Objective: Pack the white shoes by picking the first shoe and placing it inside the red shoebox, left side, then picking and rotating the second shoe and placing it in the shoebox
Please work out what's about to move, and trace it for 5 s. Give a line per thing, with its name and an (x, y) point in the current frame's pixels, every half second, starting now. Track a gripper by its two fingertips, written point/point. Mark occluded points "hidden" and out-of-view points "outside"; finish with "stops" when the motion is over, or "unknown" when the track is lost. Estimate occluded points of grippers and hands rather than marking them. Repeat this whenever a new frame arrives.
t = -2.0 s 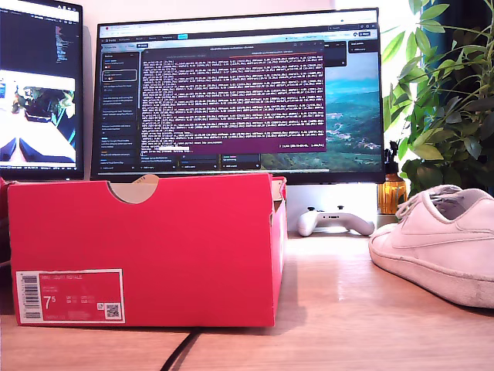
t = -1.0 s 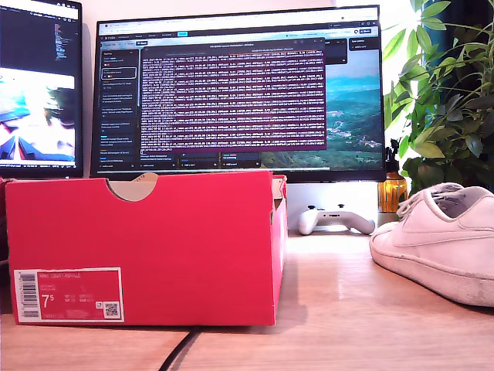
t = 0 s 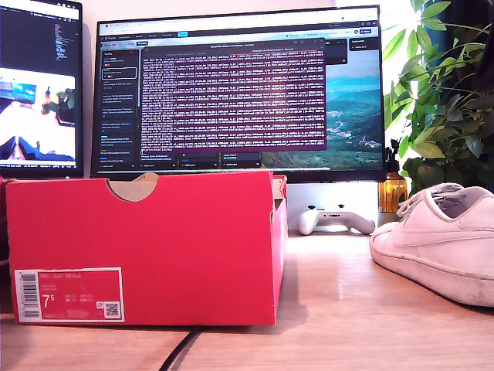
white sneaker: (448, 245) (448, 245) (448, 245) (448, 245) (448, 245) (448, 245) (397, 182) (303, 107) (211, 65) (190, 105) (170, 145)
red shoebox: (145, 248) (144, 247) (139, 245) (141, 246) (141, 247) (141, 247) (141, 247) (142, 246) (143, 245) (146, 242) (150, 239)
right gripper: outside outside (464, 120)/(487, 123) (438, 184)/(466, 190) (438, 220)/(463, 220) (441, 250)/(457, 243) (374, 194)/(388, 190) (268, 104)/(282, 106) (174, 46)/(185, 51) (155, 88)/(168, 93) (136, 129)/(150, 135)

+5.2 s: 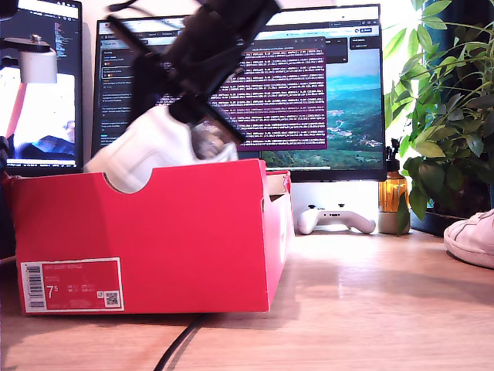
white sneaker: (162, 161) (156, 188) (151, 215) (148, 226) (146, 237) stops
right gripper: (129, 146)/(143, 151) (123, 170)/(137, 175) (118, 193)/(132, 198) (148, 155)/(170, 162) (177, 117)/(208, 125) (278, 140)/(306, 143) (359, 150)/(389, 148) (403, 125)/(442, 125) outside outside outside

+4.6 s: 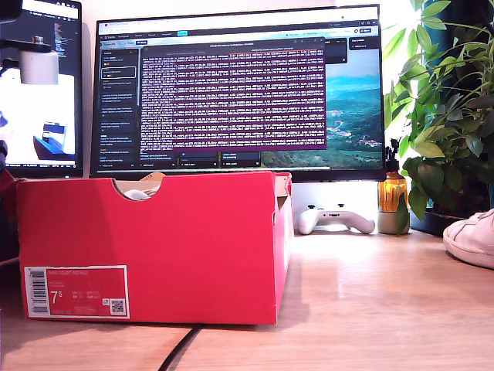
white sneaker: (485, 239) (485, 239) (484, 239) (479, 231) (456, 196) (421, 128) (366, 77) (301, 45) (251, 63) (225, 110) (232, 145)
right gripper: outside outside outside outside outside outside outside (321, 51)/(328, 54) (299, 69)/(306, 71) (272, 100)/(278, 103) (270, 131)/(276, 133)

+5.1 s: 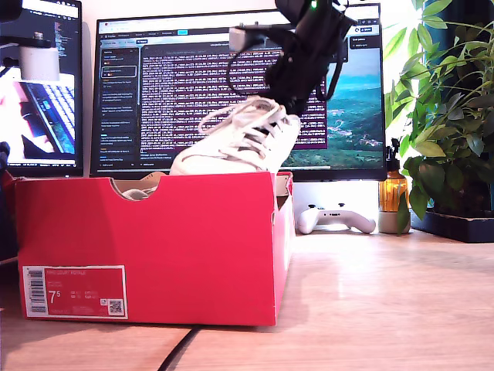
white sneaker: (235, 151) (230, 179) (230, 187) (234, 216) (222, 234) (218, 239) stops
right gripper: (272, 136)/(279, 138) (259, 161)/(266, 163) (259, 173)/(265, 175) (272, 199)/(278, 200) (255, 199)/(262, 200) (260, 130)/(265, 128) (301, 125)/(305, 123) (341, 119)/(345, 118) (374, 112)/(377, 111) (427, 117)/(431, 117) (470, 148)/(475, 147)

